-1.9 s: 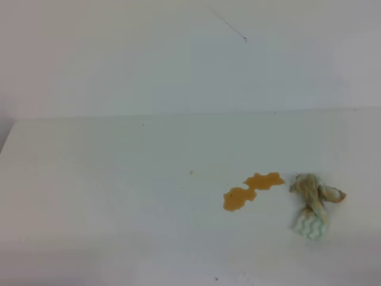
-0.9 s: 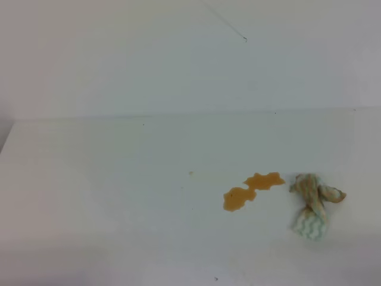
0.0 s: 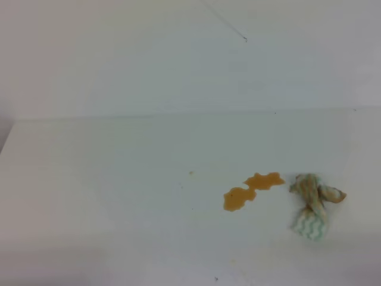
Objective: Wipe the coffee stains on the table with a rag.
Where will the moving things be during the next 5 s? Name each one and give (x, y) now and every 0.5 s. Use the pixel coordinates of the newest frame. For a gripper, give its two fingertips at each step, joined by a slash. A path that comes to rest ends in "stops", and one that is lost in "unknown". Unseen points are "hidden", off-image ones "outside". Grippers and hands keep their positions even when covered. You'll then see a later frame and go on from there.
green and white stained rag: (314, 205) (314, 205) (314, 205) (314, 205) (314, 205) (314, 205) (314, 205) (314, 205) (313, 200) (302, 181) (282, 182)
robot's right gripper: outside outside outside outside outside outside (368, 159)/outside (314, 172)/(347, 161) (311, 182)/(330, 174) (305, 144)/(307, 143) (282, 166)/(284, 166)

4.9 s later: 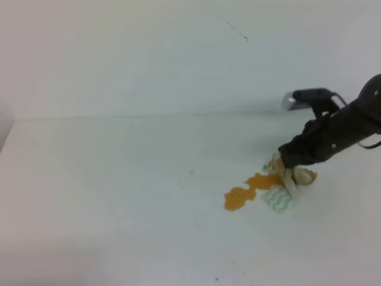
green and white stained rag: (286, 181) (265, 185) (244, 189) (226, 201) (229, 212) (282, 190) (266, 197) (262, 202) (300, 198) (326, 205) (325, 205)
robot's right gripper: (288, 157)/(290, 157) (242, 191)/(244, 190) (236, 189)/(238, 188) (215, 174)/(217, 173) (241, 193)/(242, 192) (286, 180)/(288, 179) (248, 187)/(250, 187) (263, 161)/(265, 160) (313, 144)/(315, 142) (331, 180)/(335, 178) (323, 157)/(347, 144)

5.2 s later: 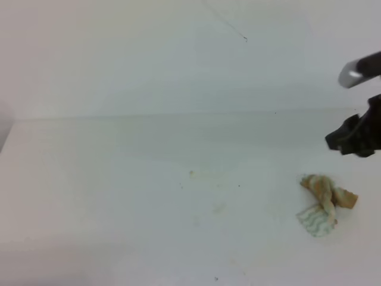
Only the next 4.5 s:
robot's right gripper: (340, 137)/(360, 125) outside outside outside outside outside outside stops

